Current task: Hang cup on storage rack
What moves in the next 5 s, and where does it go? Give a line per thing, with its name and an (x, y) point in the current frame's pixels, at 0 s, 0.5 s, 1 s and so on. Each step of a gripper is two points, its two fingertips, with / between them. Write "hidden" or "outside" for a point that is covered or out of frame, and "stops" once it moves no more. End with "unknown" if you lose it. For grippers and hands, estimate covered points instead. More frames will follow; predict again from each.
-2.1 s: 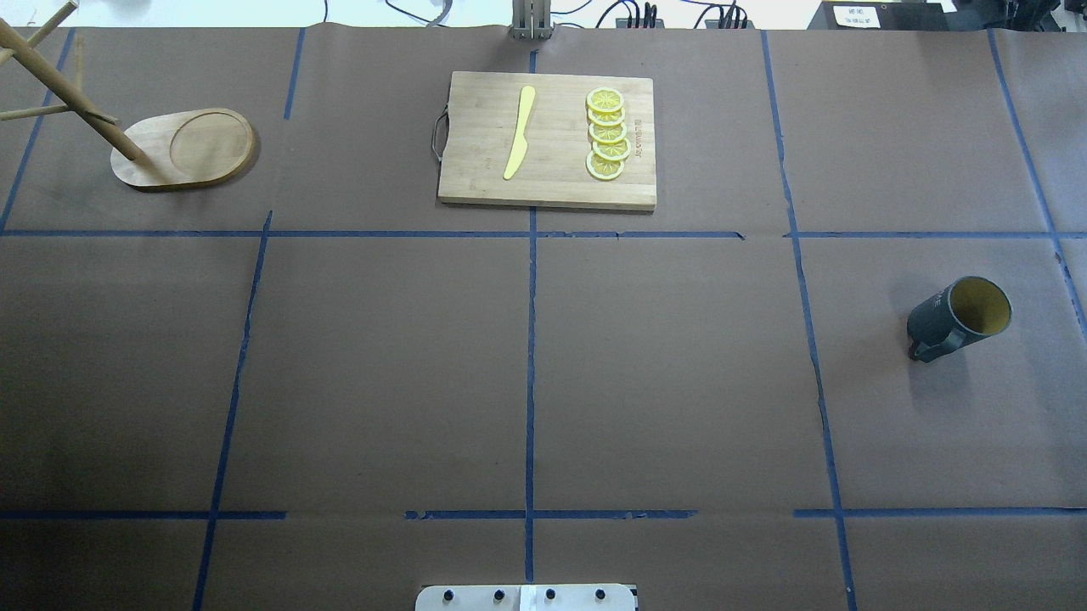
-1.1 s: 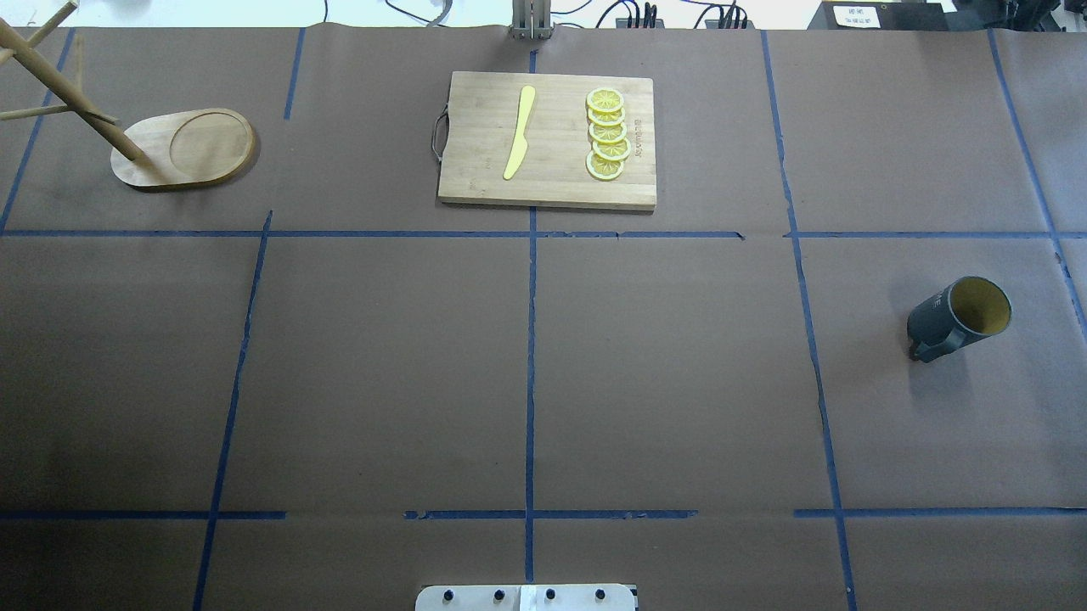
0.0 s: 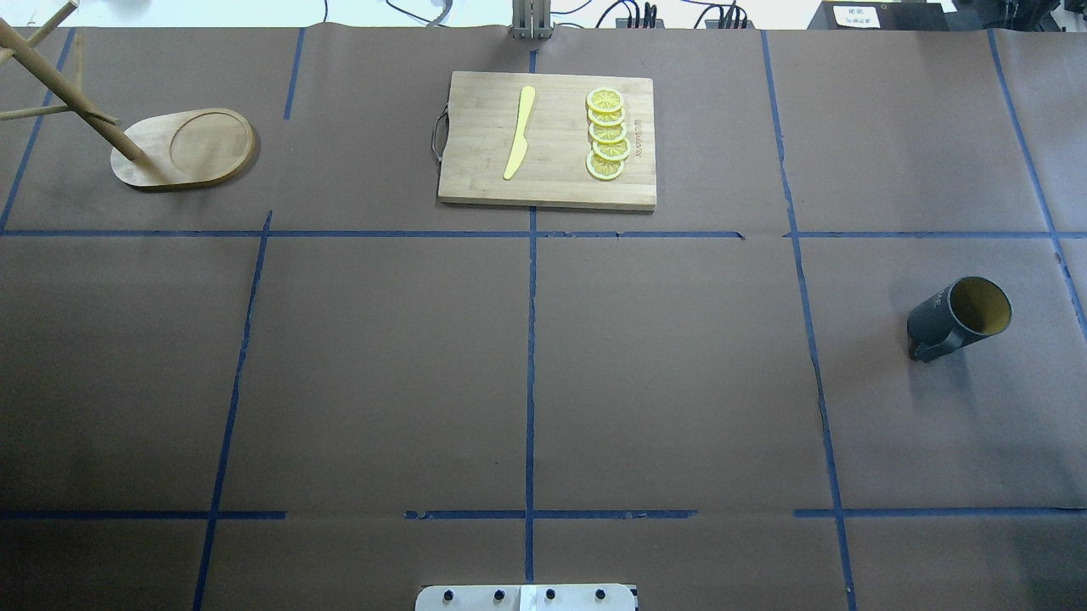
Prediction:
dark teal cup: (958, 317) (958, 317) (958, 317) (958, 317) (958, 317) (960, 311) (964, 298) (954, 277) (871, 228) (663, 251) (556, 279)
robot's right gripper: outside (1024, 293)/outside (1003, 308)/(1071, 317) (988, 298)/(1054, 306) (971, 313)/(1036, 320) (960, 320)/(1009, 325) (986, 318)/(989, 319) (998, 282)/(1001, 283) (907, 238)/(911, 239) (697, 265)/(700, 267) (574, 294)/(576, 296)

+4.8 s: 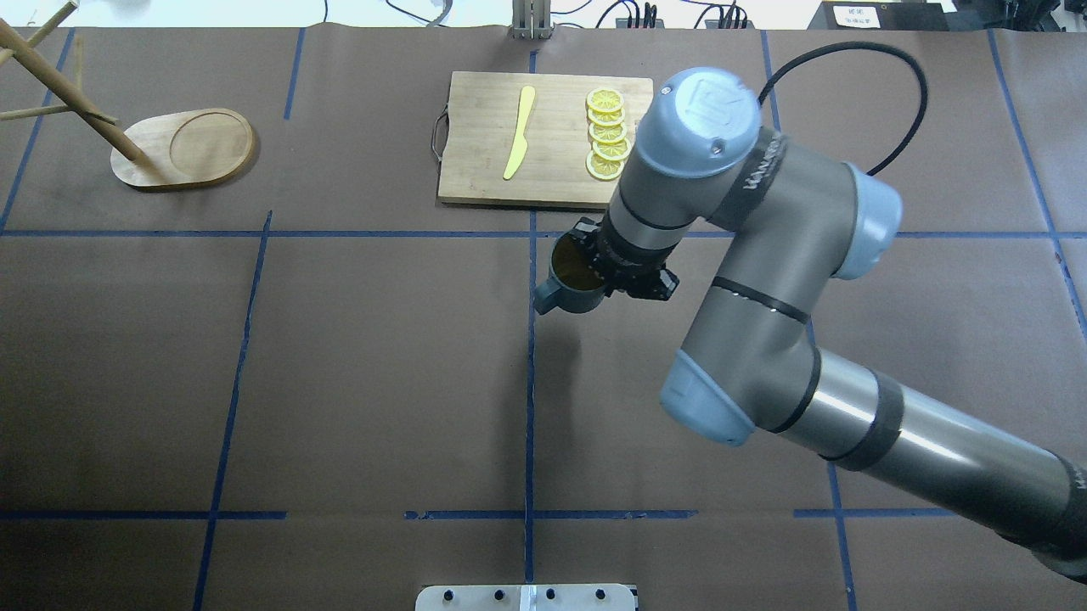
dark teal cup: (577, 273) (513, 290) (504, 292) stops
robot's left gripper: outside outside outside outside outside (70, 227)/(103, 263) (253, 225)/(271, 274) (380, 257)/(402, 311) (431, 290)/(455, 341) (449, 289)/(472, 340) (455, 293)/(476, 336)
robot's right gripper: (607, 286)/(610, 288) (532, 302)/(535, 304) (526, 308)/(537, 317) (524, 269)/(569, 312) (632, 219)/(687, 267) (790, 170)/(855, 209) (944, 163)/(1012, 174) (1035, 168)/outside (1053, 171)/outside stops

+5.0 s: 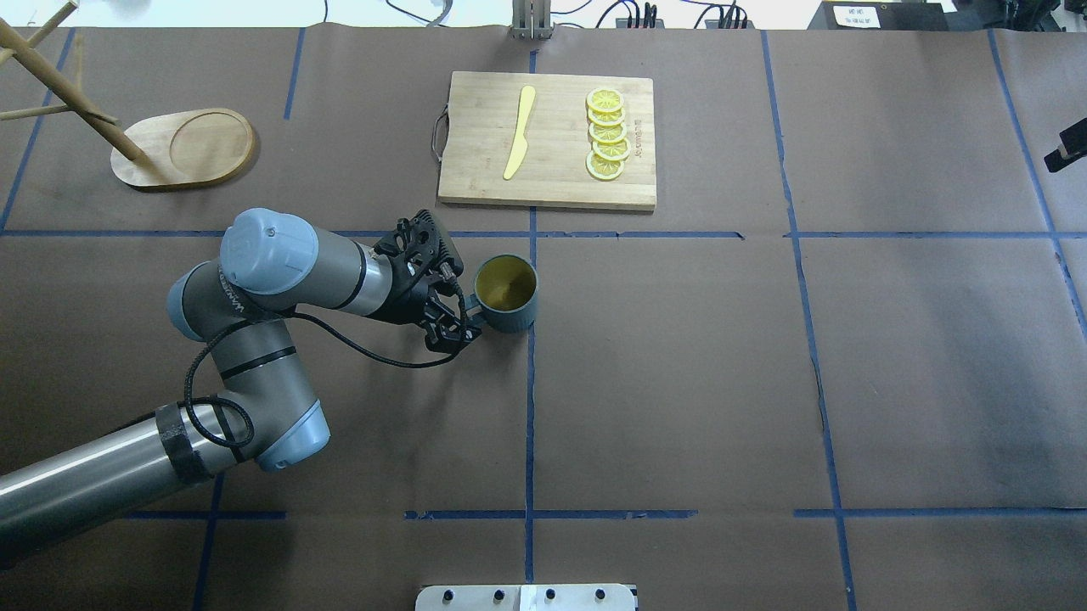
dark teal cup: (504, 294) (504, 294) (507, 283) (492, 226) (440, 143) (373, 65) (316, 5) hidden hidden hidden hidden
robot's left gripper: (455, 293)/(476, 336) (462, 303)/(480, 339) (478, 318)/(486, 329) (476, 276)/(485, 284) (435, 200)/(445, 201) (372, 103)/(380, 92) (334, 39)/(336, 21) outside outside outside outside
robot's right gripper: (1051, 166)/outside (1050, 163)/outside (1048, 162)/outside (1056, 159)/outside outside outside outside outside outside outside outside

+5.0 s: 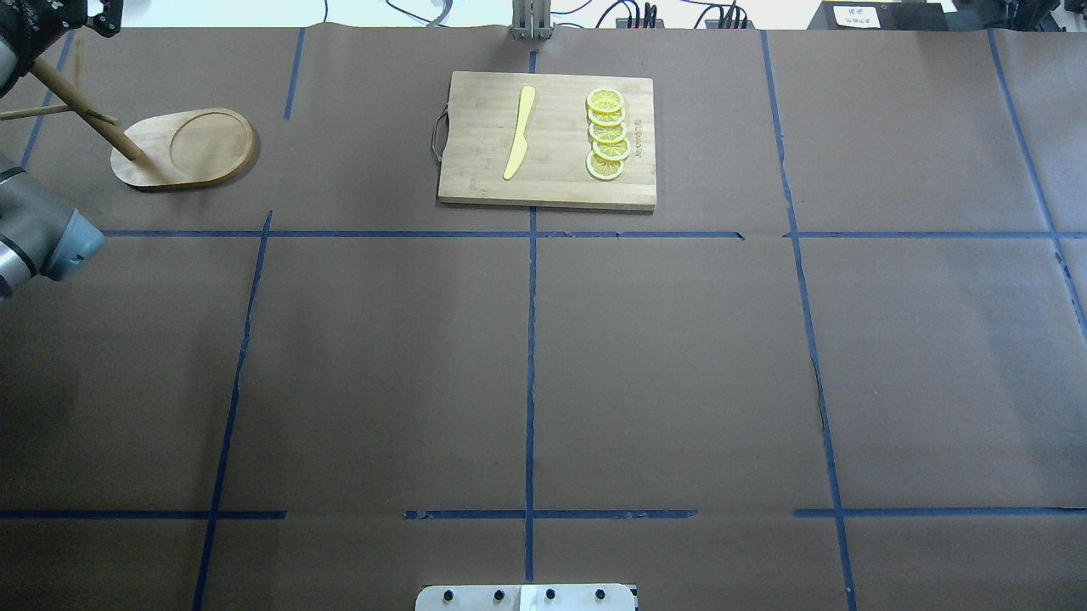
dark teal cup: hidden (82, 0) (80, 1) (78, 10) (81, 30) (85, 46) (86, 48) (82, 45) stops
robot's left gripper: outside outside outside outside (89, 30)/(73, 15) (94, 45)/(78, 30) (98, 44)/(82, 29) (92, 42)/(76, 27) (81, 43)/(64, 27) (75, 59)/(14, 2) (37, 62)/outside

